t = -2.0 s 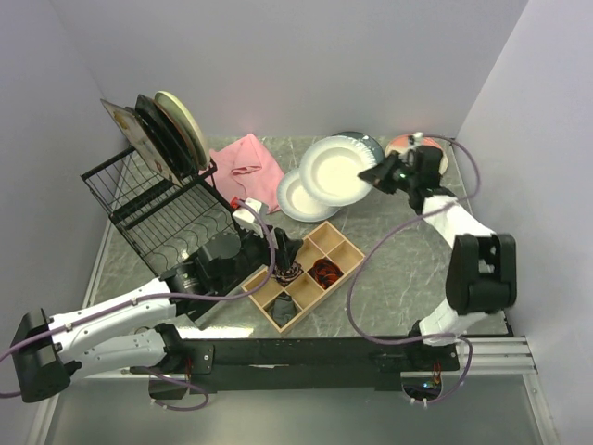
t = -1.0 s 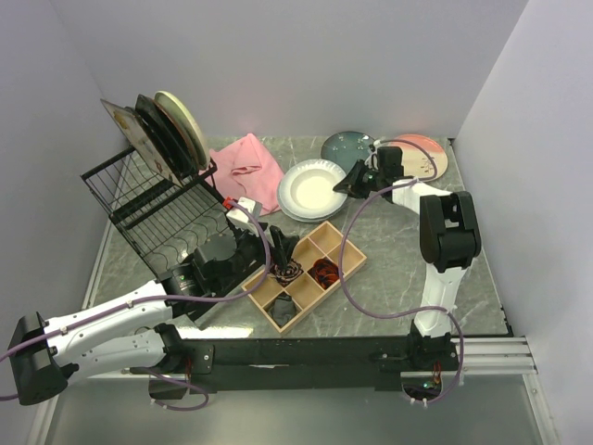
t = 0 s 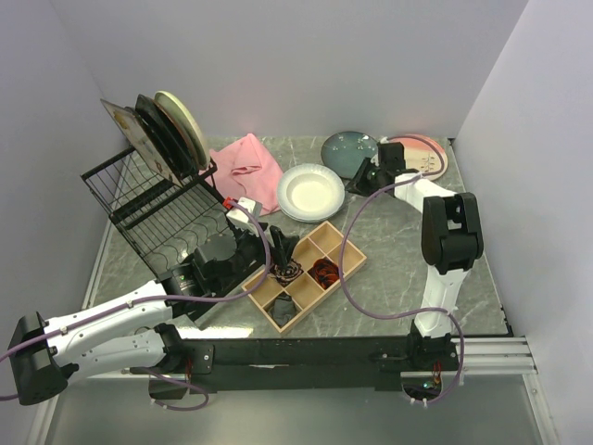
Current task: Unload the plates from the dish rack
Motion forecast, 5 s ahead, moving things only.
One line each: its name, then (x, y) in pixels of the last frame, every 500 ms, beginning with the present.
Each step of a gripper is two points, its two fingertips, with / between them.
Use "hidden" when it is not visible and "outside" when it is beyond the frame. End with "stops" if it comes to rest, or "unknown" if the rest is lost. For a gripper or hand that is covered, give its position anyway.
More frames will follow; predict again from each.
robot's left gripper: (268, 225)/(297, 237) (265, 223)/(295, 234) (246, 209)/(277, 215) (175, 202)/(207, 194) (162, 193)/(193, 181) (140, 184)/(169, 169) (141, 172)/(159, 162) (133, 146)/(149, 136) (136, 140)/(149, 132) (143, 140)/(154, 133) (134, 141)/(146, 134)
robot's right gripper: (347, 188)/(350, 190) (343, 166)/(368, 176) (332, 213)/(357, 217) (336, 217)/(357, 219) stops

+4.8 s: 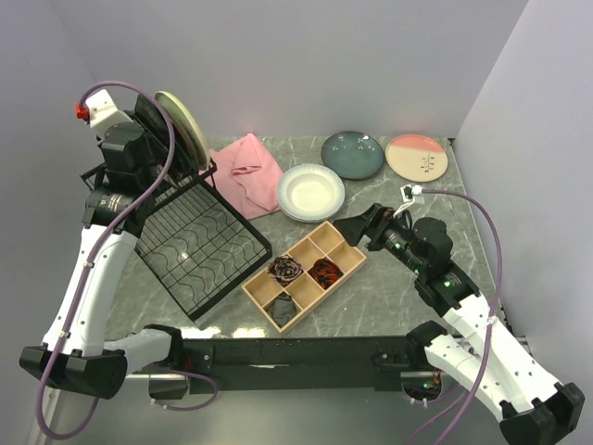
robot's left gripper: (137, 141)/(148, 134) (132, 138)/(144, 131) (132, 130)/(142, 124) (124, 135)/(132, 130) (127, 145)/(135, 139) (132, 147)/(139, 143) (139, 143)/(139, 143) (133, 146)/(141, 141) (140, 142)/(140, 142) stops

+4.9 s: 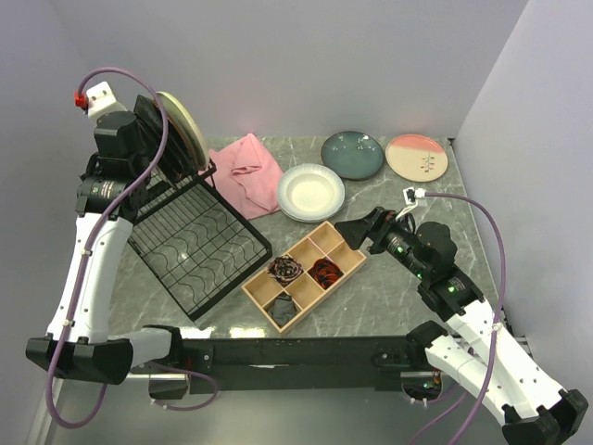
square floral plate: hidden hidden (132, 140) (131, 145) (126, 145) (119, 142) (94, 123) (99, 102) (128, 86) (151, 80) (174, 79)
robot's left gripper: (141, 138)/(141, 138) (141, 138)/(141, 138) (138, 137)/(138, 137) (137, 145)/(137, 145) (134, 142)/(135, 142) (127, 142)/(127, 142) (103, 129)/(104, 129) (99, 97)/(99, 97) (143, 93)/(143, 93) (162, 97)/(162, 97) (196, 98)/(196, 98)

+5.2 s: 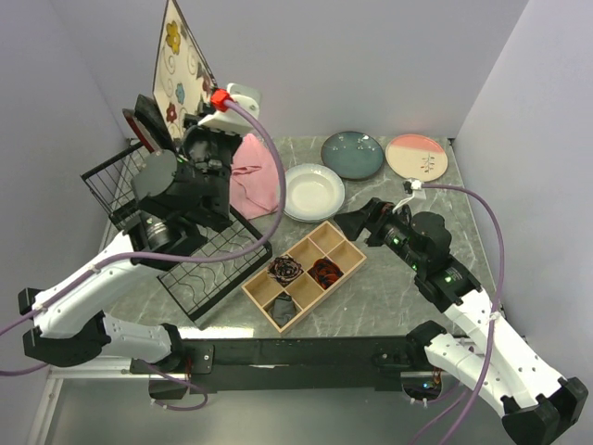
square floral plate: (183, 79) (245, 113) (290, 170) (305, 193) (310, 202) (314, 207) (318, 211) (318, 218) (320, 220) (344, 203) (384, 202)
robot's left gripper: (207, 103)/(207, 103) (266, 138)/(267, 138) (305, 197)/(305, 197) (320, 219)/(320, 219) (324, 225)/(324, 225) (327, 233)/(327, 233) (330, 239)/(330, 239) (329, 236)/(332, 246) (325, 227)/(342, 252) (321, 232)/(346, 263) (299, 227)/(329, 253)
robot's right gripper: (336, 216)/(359, 218) (360, 189)/(383, 199) (371, 165)/(392, 175) (356, 175)/(373, 183) (343, 192)/(361, 198) (338, 193)/(353, 199) (341, 205)/(341, 205) (339, 210)/(340, 211) (338, 213)/(339, 215) (364, 195)/(366, 197) (412, 204)/(413, 206)

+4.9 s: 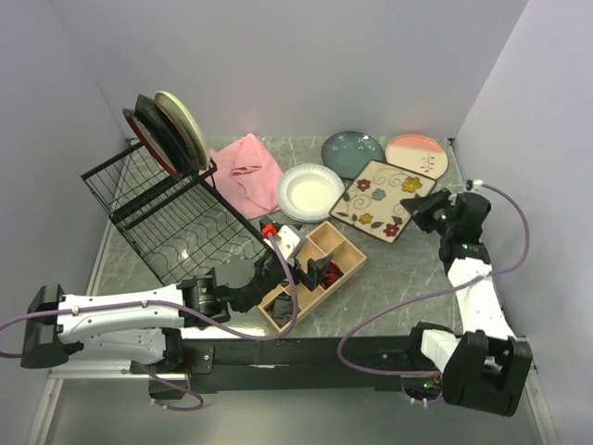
square floral plate: (384, 200) (387, 210) (390, 220) (391, 228) (390, 230) (390, 230) (386, 220) (385, 214) stops
robot's left gripper: (303, 227)/(332, 254) (285, 228)/(318, 249) (281, 226)/(314, 245) (278, 225)/(312, 244) (276, 225)/(310, 243) (273, 224)/(308, 242) (273, 224)/(307, 241) (273, 224)/(307, 242) (273, 224)/(307, 242) (272, 210)/(308, 225) (215, 143)/(240, 138)
robot's right gripper: (403, 200)/(404, 202) (420, 219)/(421, 222) (411, 224)/(412, 227) (412, 227)/(416, 237) (418, 226)/(426, 245) (424, 232)/(430, 247) (419, 232)/(420, 234) (416, 223)/(417, 226) (418, 213)/(422, 232) (412, 198)/(426, 222) (343, 209)/(367, 215)

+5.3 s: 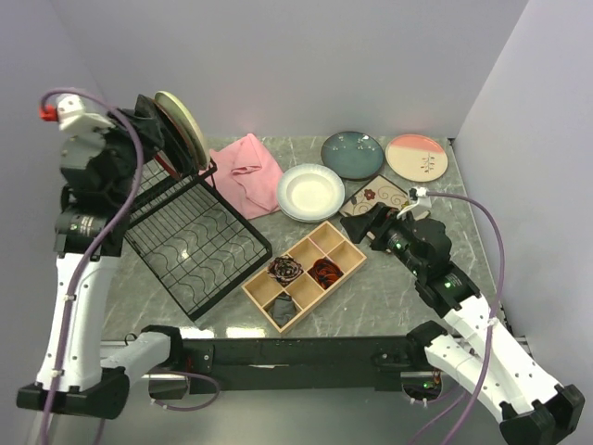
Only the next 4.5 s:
dark plate with red rim: (153, 144) (153, 144) (153, 144) (153, 144) (153, 144) (153, 144) (153, 144) (152, 145) (146, 144) (135, 155)
robot's left gripper: (140, 131)/(157, 121) (155, 147)/(163, 140) (159, 152)/(166, 146) (160, 149)/(166, 144) (162, 144)/(167, 140) (162, 144)/(167, 140) (163, 143)/(163, 143) (160, 140)/(160, 140) (157, 138)/(157, 138) (141, 140)/(141, 140)

